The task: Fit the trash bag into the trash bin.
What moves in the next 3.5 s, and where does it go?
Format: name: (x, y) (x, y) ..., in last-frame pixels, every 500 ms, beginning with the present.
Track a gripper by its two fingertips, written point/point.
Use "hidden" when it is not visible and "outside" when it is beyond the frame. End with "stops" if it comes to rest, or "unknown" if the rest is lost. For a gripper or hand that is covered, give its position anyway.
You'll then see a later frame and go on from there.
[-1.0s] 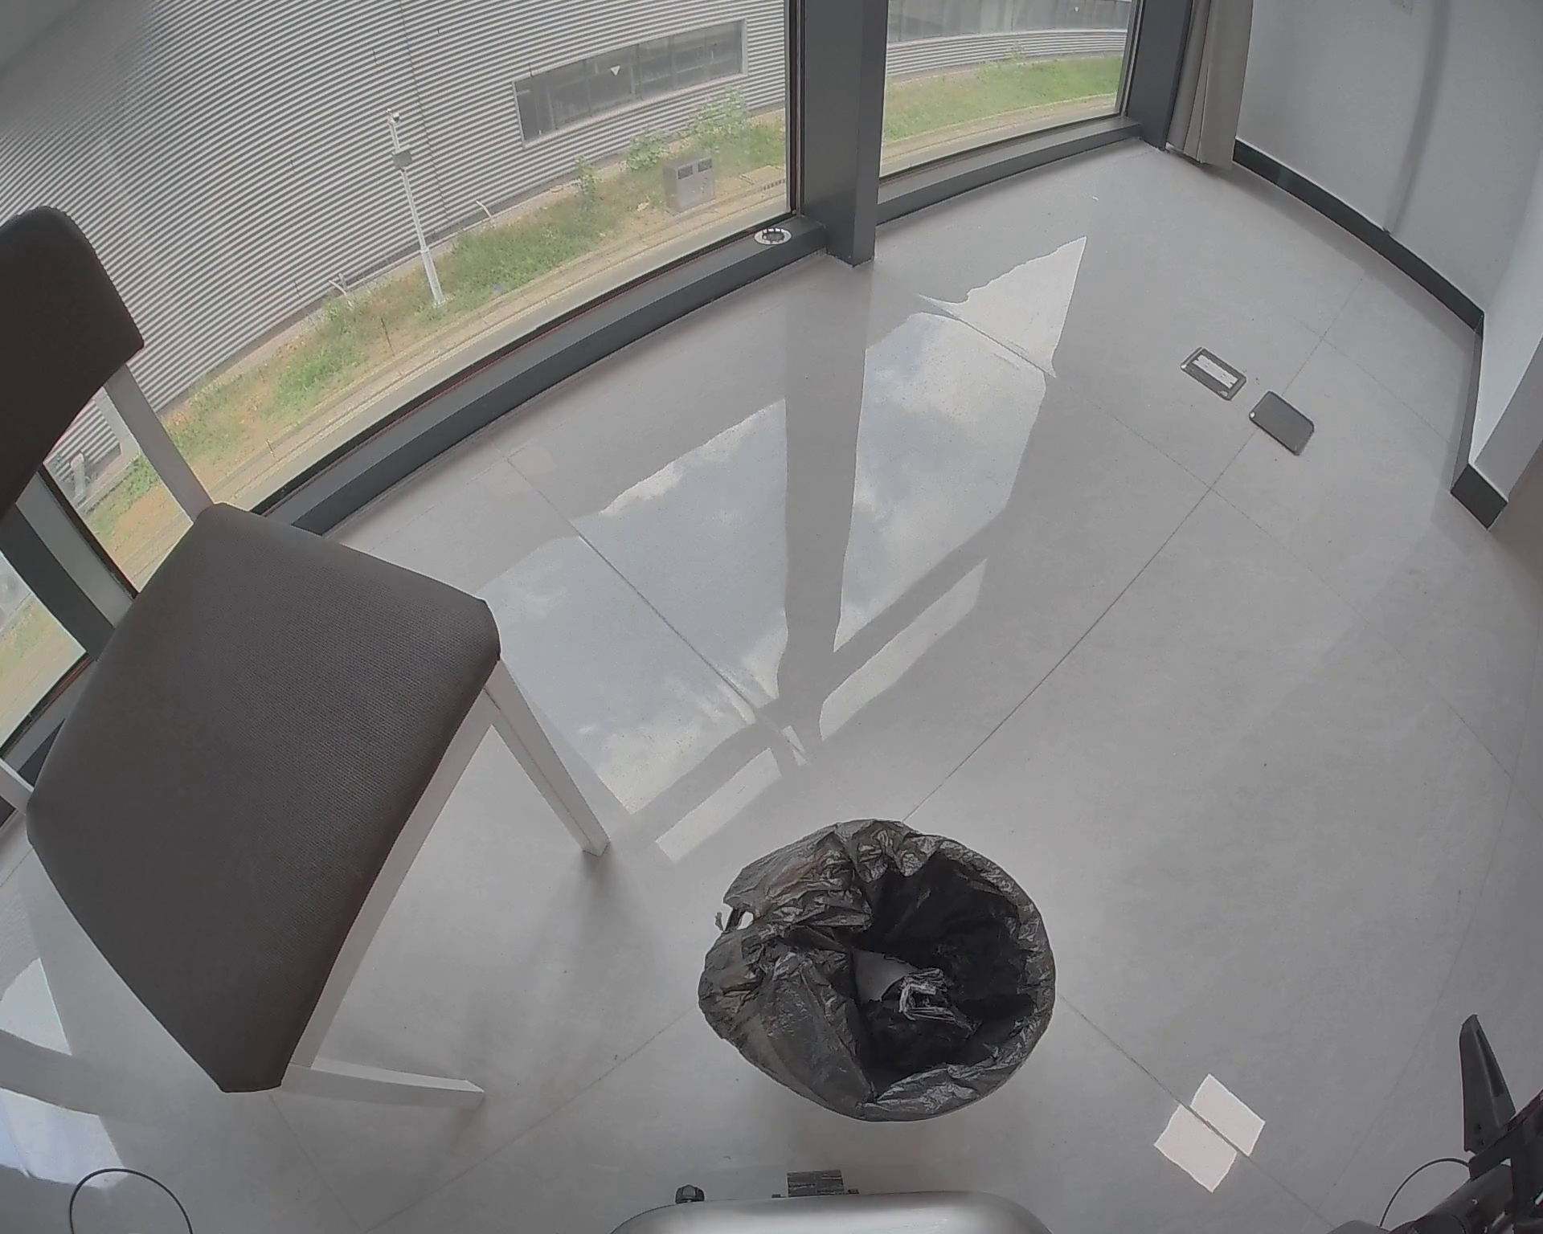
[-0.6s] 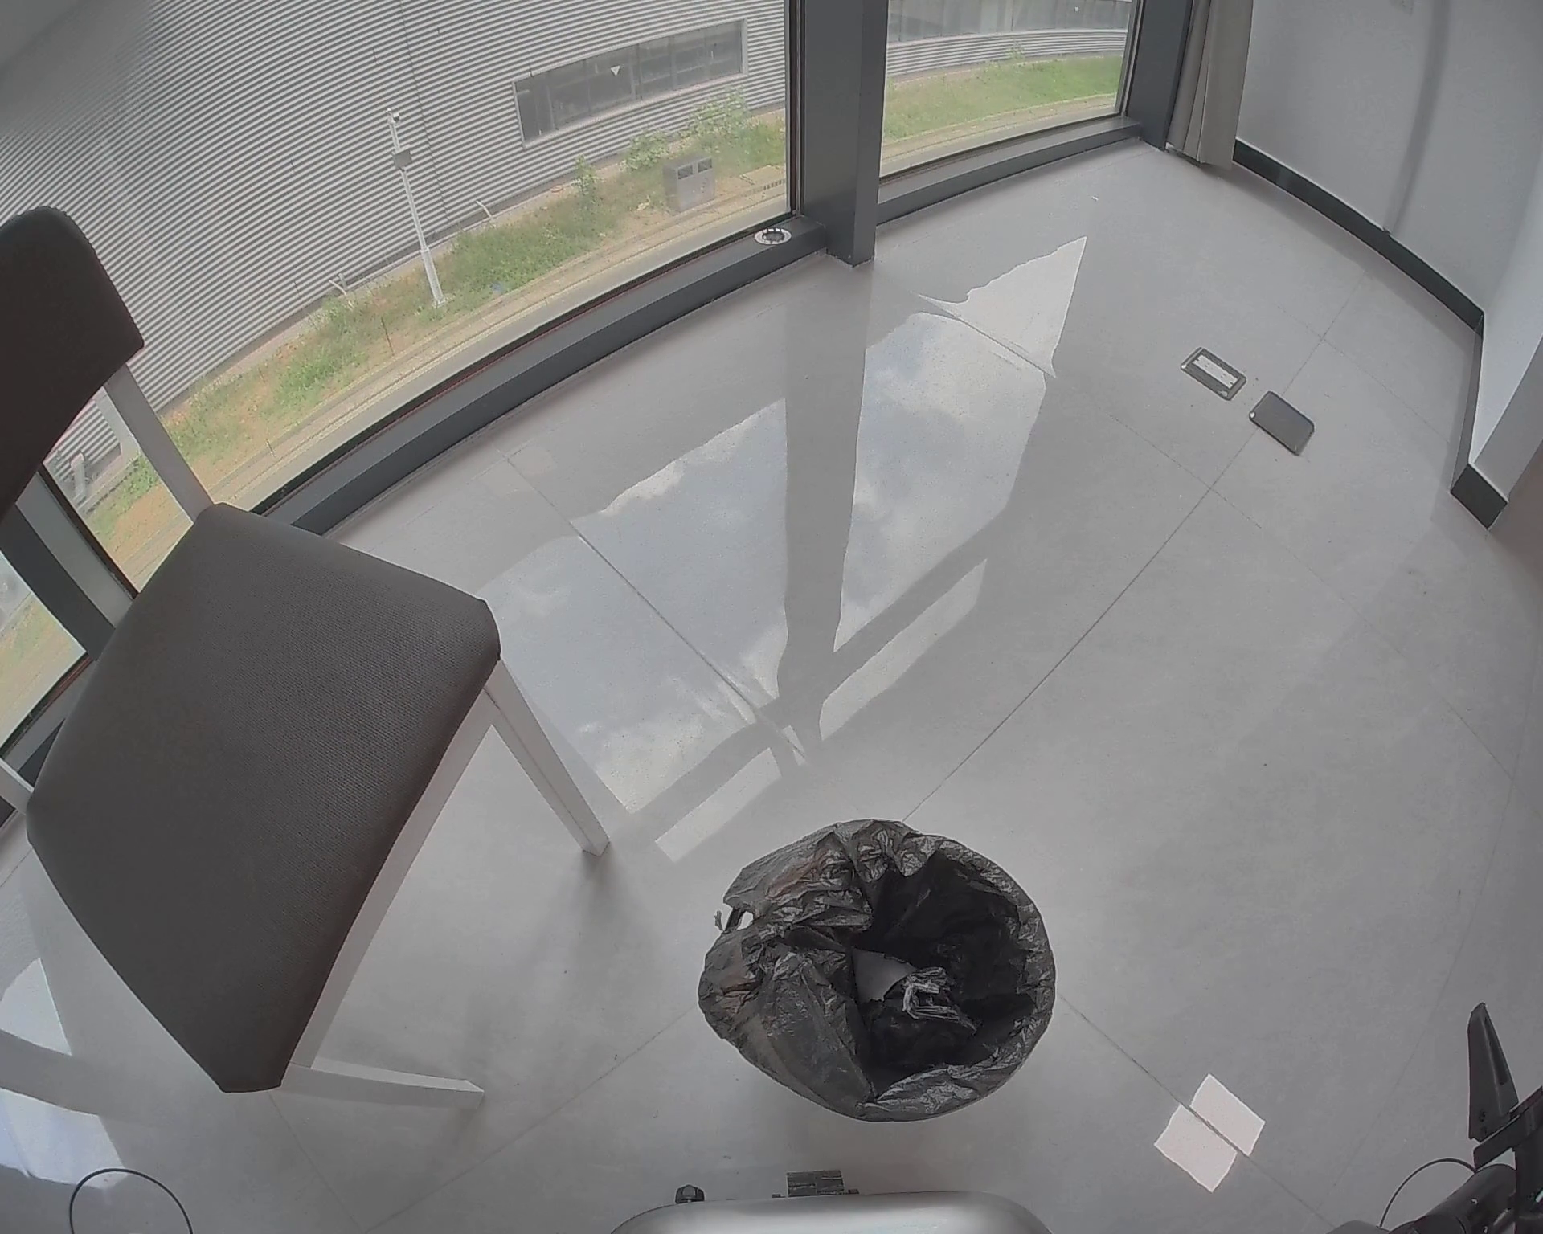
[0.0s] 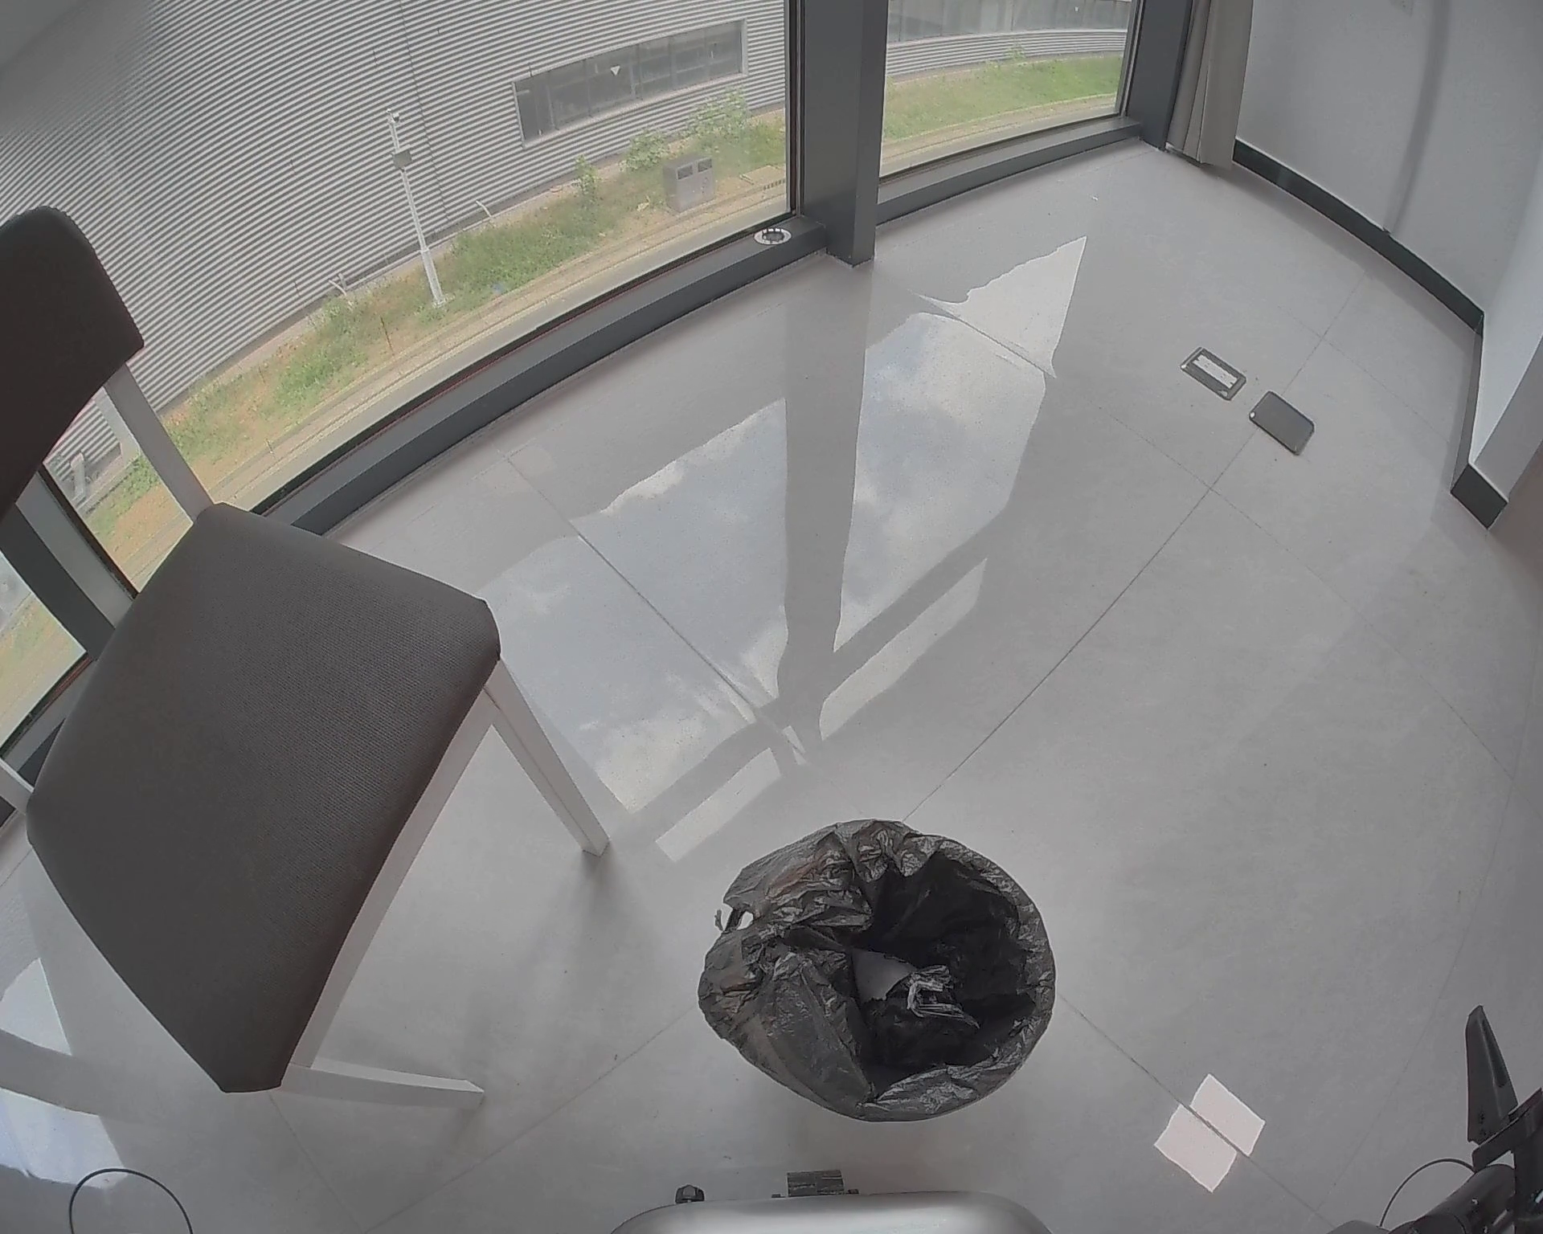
robot's left gripper: outside outside outside/(3, 1159) outside/(61, 1021) (68, 1033)/(173, 1083) stops
robot's right gripper: (1482, 1001)/outside (1494, 989)/outside (1492, 991)/outside (1491, 991)/outside (1477, 1005)/outside (1437, 1052)/(1530, 964) (1455, 1028)/(1538, 971) (1454, 1029)/(1536, 972)

